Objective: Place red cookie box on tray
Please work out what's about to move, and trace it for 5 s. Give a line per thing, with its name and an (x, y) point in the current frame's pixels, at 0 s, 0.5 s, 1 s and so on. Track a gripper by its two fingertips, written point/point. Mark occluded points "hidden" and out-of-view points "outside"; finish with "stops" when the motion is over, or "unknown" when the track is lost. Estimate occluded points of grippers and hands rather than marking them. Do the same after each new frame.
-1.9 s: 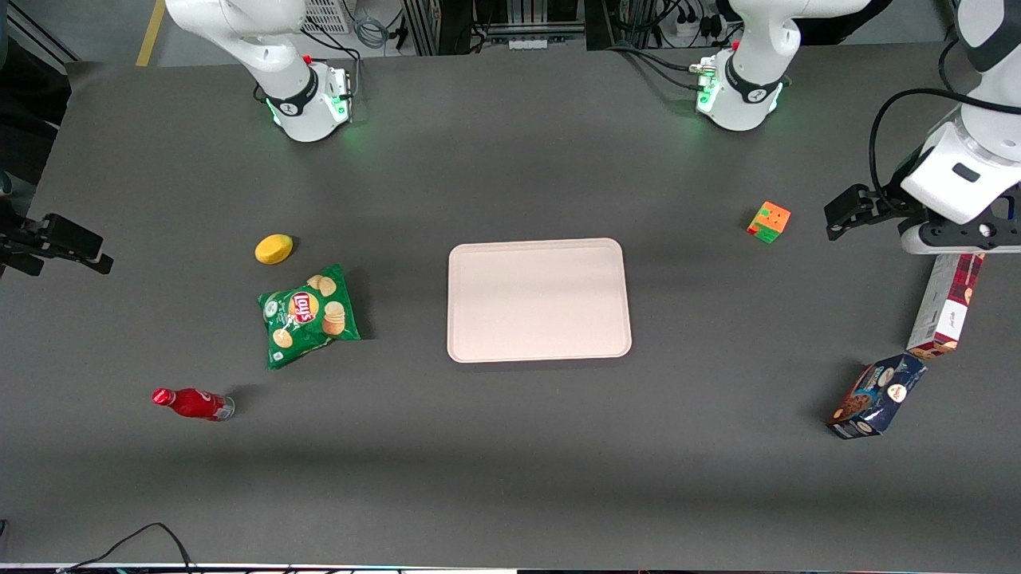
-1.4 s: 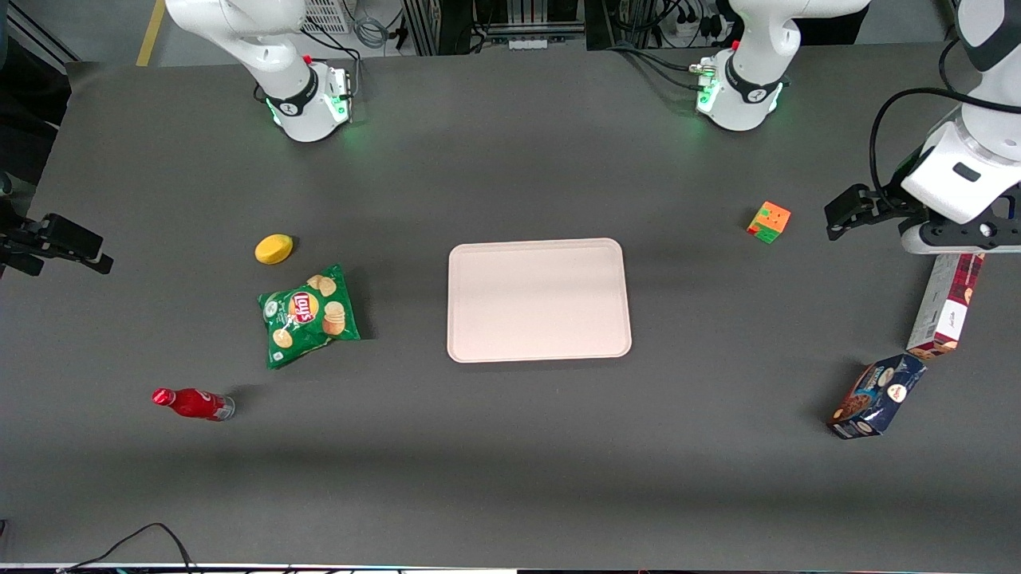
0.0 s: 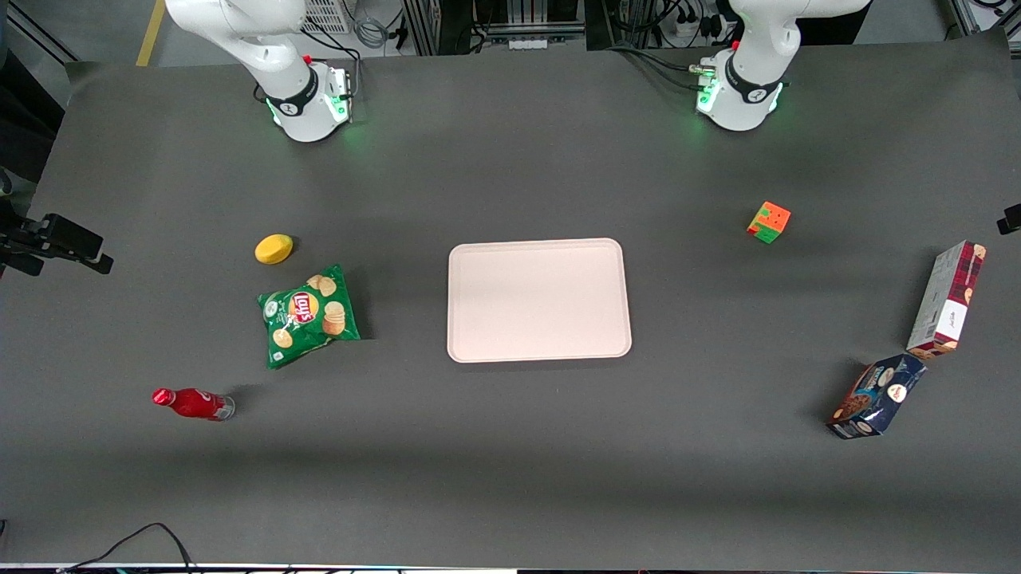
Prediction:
red cookie box: (946, 300) (946, 300) (946, 300) (946, 300) (946, 300) (946, 300) (949, 302) (953, 306) (977, 311) hidden hidden
gripper: (1001, 227)/outside (1010, 225)/outside (1004, 244)/outside (966, 276)/(1019, 301) (949, 283)/(997, 306) (936, 281)/(981, 303) (925, 282)/(967, 303) (936, 291)/(952, 299) (966, 303)/(980, 310) outside outside

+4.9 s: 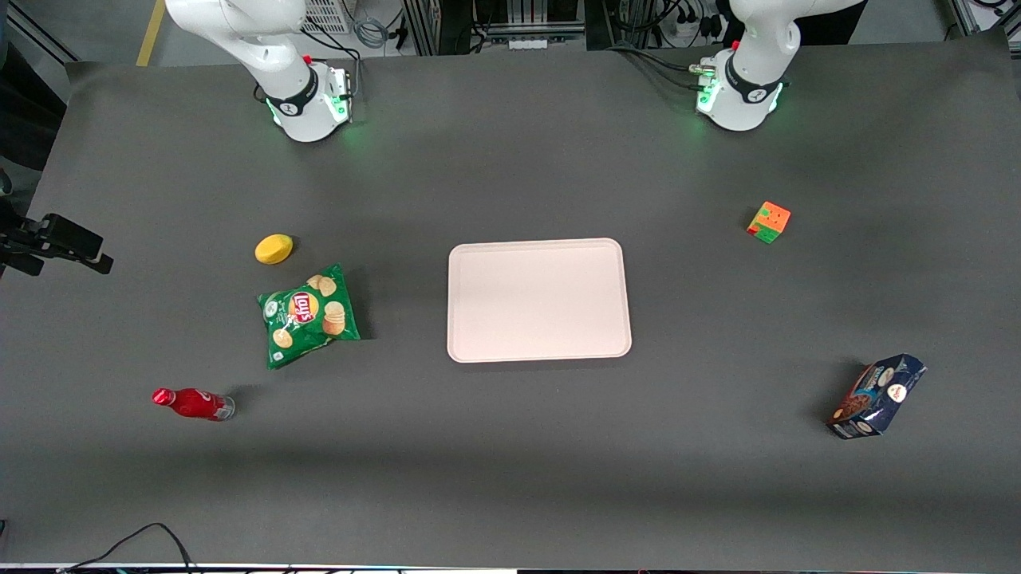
red cookie box: hidden (1002, 276) (895, 284) (742, 282) (625, 277) (601, 289) (597, 293) stops
gripper: outside outside (876, 278)/(893, 278) (720, 276)/(736, 275) (612, 272)/(626, 270) (592, 282)/(605, 282) (587, 290)/(598, 289) (584, 291)/(596, 290) (586, 290)/(597, 289) (576, 291)/(607, 288) (571, 292)/(613, 288)

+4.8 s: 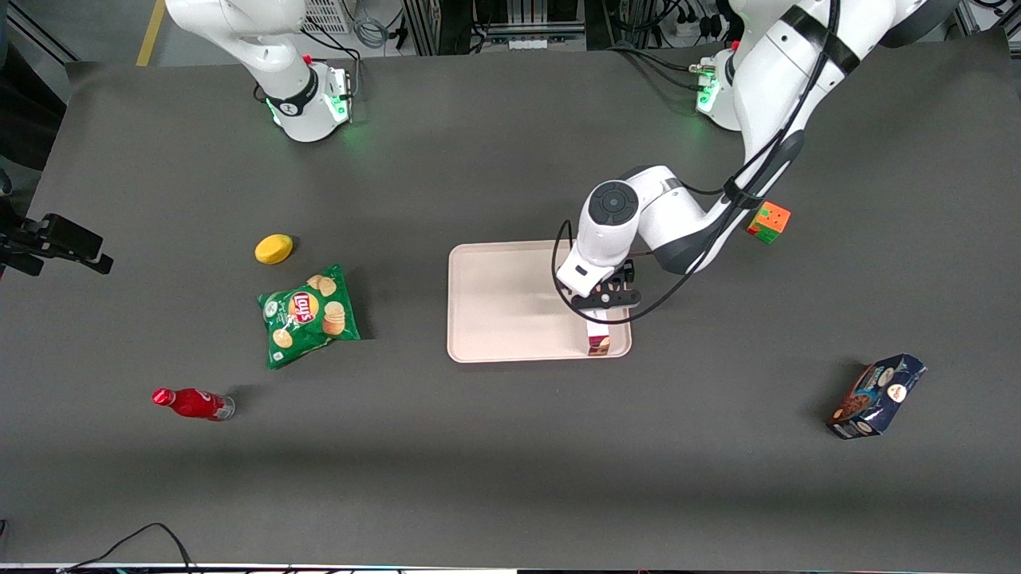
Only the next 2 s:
gripper: (571, 290)/(613, 286) (573, 296)/(617, 290) (598, 257)/(654, 253) (762, 242)/(831, 235) (835, 255)/(898, 247)

